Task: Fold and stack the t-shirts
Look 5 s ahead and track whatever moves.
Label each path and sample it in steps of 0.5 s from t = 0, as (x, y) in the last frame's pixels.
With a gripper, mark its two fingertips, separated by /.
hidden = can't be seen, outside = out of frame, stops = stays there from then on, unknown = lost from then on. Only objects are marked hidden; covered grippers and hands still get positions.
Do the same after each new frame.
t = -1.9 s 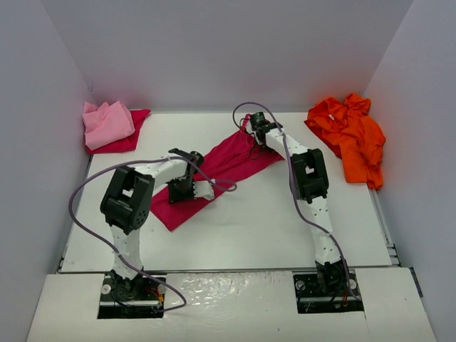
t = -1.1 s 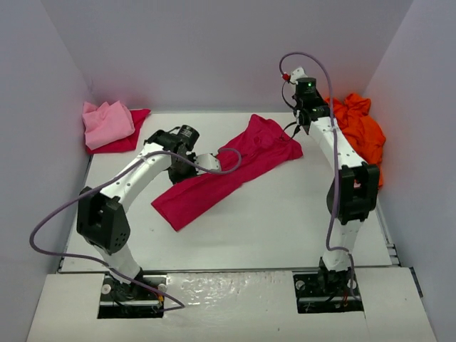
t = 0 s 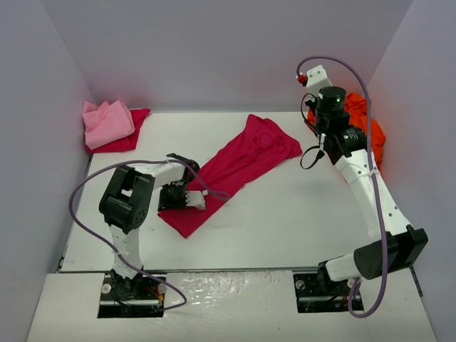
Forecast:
crimson t-shirt: (229, 171) (245, 180) (243, 182) (243, 182) (243, 182) (230, 175) (216, 175) (223, 182) (226, 194) stops
left gripper: (159, 209)/(162, 210) (213, 234)/(216, 237) (223, 171)/(226, 172) (223, 170)/(226, 171) (223, 162)/(226, 163) (207, 155)/(210, 156) (189, 157)/(192, 157) (204, 156)/(207, 157) (196, 158)/(199, 159) (186, 153)/(190, 154) (197, 151)/(200, 151)
right gripper: (317, 140)/(321, 142) (314, 142)/(318, 144) (313, 144)/(317, 146) (319, 152)/(323, 155) (319, 154)/(323, 156) (311, 154)/(314, 156) (239, 195)/(243, 196) (224, 230)/(227, 231) (231, 247)/(235, 248) (231, 196)/(235, 197) (250, 162)/(254, 164)

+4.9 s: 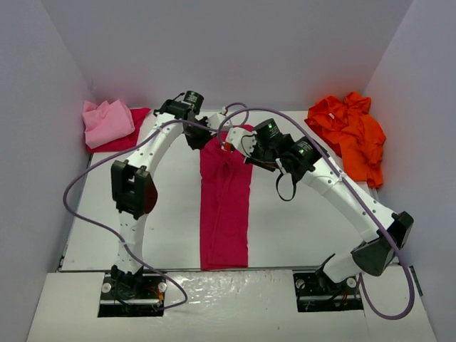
crimson t-shirt: (227, 195) (226, 195) (225, 185) (223, 175) (223, 171) (223, 170) (223, 170) (223, 170) (223, 170) (225, 179) (227, 194)
left gripper: (194, 148)/(197, 149) (216, 165)/(219, 165) (215, 154)/(218, 155) (213, 146)/(216, 147) (209, 169)/(229, 164) (188, 231)/(217, 227) (202, 239)/(232, 237) (208, 243)/(239, 242) (211, 246)/(242, 244) (217, 251)/(238, 251) (224, 258)/(231, 260)
right gripper: (247, 162)/(250, 165) (273, 158)/(277, 161) (276, 162)/(280, 164) (276, 162)/(280, 164) (281, 160)/(297, 174) (287, 152)/(308, 175) (296, 151)/(314, 175) (296, 152)/(314, 177) (295, 154)/(313, 179) (292, 157)/(310, 181) (289, 160)/(306, 184)

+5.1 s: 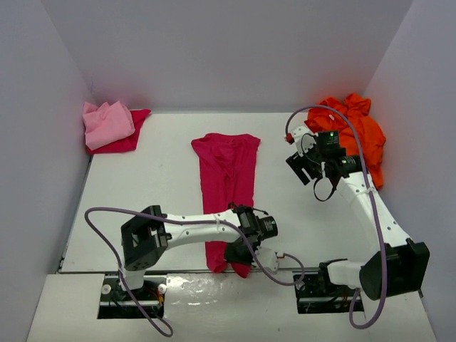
crimson t-shirt: (228, 197) (227, 180) (227, 178) (227, 176) (227, 173) (227, 171) (227, 171) (228, 173) (229, 177) stops
left gripper: (226, 259)/(229, 261) (220, 201)/(224, 202) (224, 190)/(228, 191) (225, 181)/(230, 181) (220, 178)/(240, 170) (207, 151)/(230, 136) (193, 152)/(215, 135) (184, 167)/(204, 151) (183, 170)/(203, 154) (190, 181)/(211, 169) (216, 215)/(244, 213)
right gripper: (288, 161)/(306, 185) (264, 168)/(269, 169) (254, 167)/(259, 169) (279, 157)/(284, 159) (286, 155)/(291, 158) (283, 161)/(288, 164) (261, 185)/(265, 186) (239, 210)/(243, 211) (237, 210)/(246, 214) (237, 184)/(261, 196) (264, 148)/(287, 168)

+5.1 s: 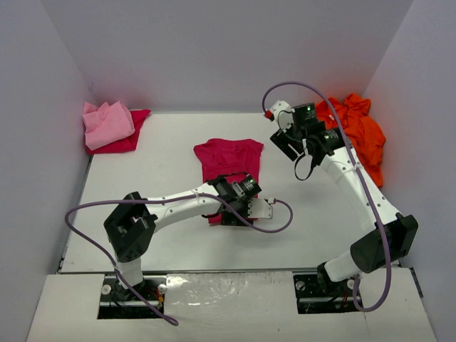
crimson t-shirt: (230, 179) (230, 179) (230, 179) (230, 179) (230, 179) (231, 181) (231, 175) (231, 176) (229, 172) stops
left gripper: (222, 224)/(252, 224) (222, 225)/(252, 225) (223, 228)/(253, 228) (224, 226)/(246, 227) (226, 219)/(231, 220) (224, 210)/(228, 212) (221, 177)/(225, 178) (225, 164)/(229, 165) (220, 159)/(236, 155) (209, 154)/(232, 144) (195, 150)/(213, 133)
right gripper: (271, 138)/(294, 160) (294, 124)/(311, 150) (292, 126)/(308, 152) (275, 128)/(291, 154) (249, 136)/(262, 153) (253, 154)/(258, 157) (278, 140)/(283, 142) (286, 145)/(291, 147) (284, 148)/(289, 150) (268, 148)/(275, 150) (238, 147)/(248, 149)

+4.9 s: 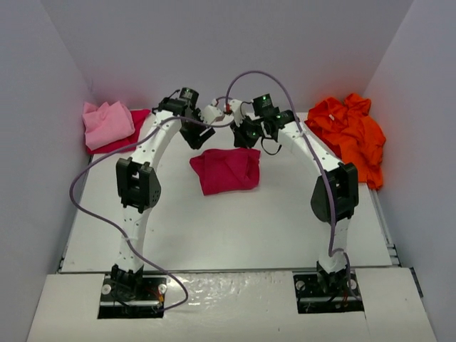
left gripper: (195, 149)/(214, 132) (193, 159)/(209, 141) (196, 158)/(210, 149) (200, 155)/(213, 158) (201, 157)/(218, 163) (204, 161)/(221, 169) (201, 169)/(219, 178) (199, 172)/(218, 182) stops
right gripper: (237, 146)/(249, 148) (242, 151)/(247, 153) (248, 148)/(253, 151) (257, 146)/(261, 149) (265, 160)/(270, 161) (239, 169)/(244, 170) (241, 174)/(245, 174) (255, 157)/(260, 158) (247, 154)/(252, 154) (238, 156)/(243, 157) (240, 162)/(244, 163)

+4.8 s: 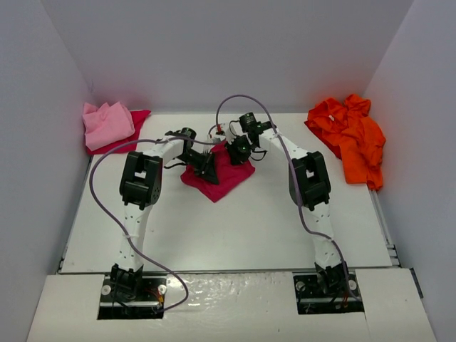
crimson t-shirt: (219, 170) (218, 170) (217, 171) (217, 172) (217, 171) (218, 171) (224, 166) (226, 167) (182, 155) (143, 128) (128, 110)
left gripper: (199, 174)/(218, 184) (193, 172)/(214, 182) (187, 169)/(209, 179) (182, 173)/(204, 181) (184, 200)/(198, 199) (187, 187)/(202, 185) (196, 166)/(211, 168) (201, 169)/(209, 171) (168, 148)/(172, 150) (141, 113)/(145, 115) (125, 95)/(129, 98)
right gripper: (232, 164)/(237, 165) (248, 159)/(253, 160) (264, 155)/(269, 156) (280, 150)/(285, 153) (283, 152)/(288, 153) (280, 156)/(285, 157) (275, 162)/(280, 162) (270, 167)/(274, 166) (267, 170)/(272, 169) stops

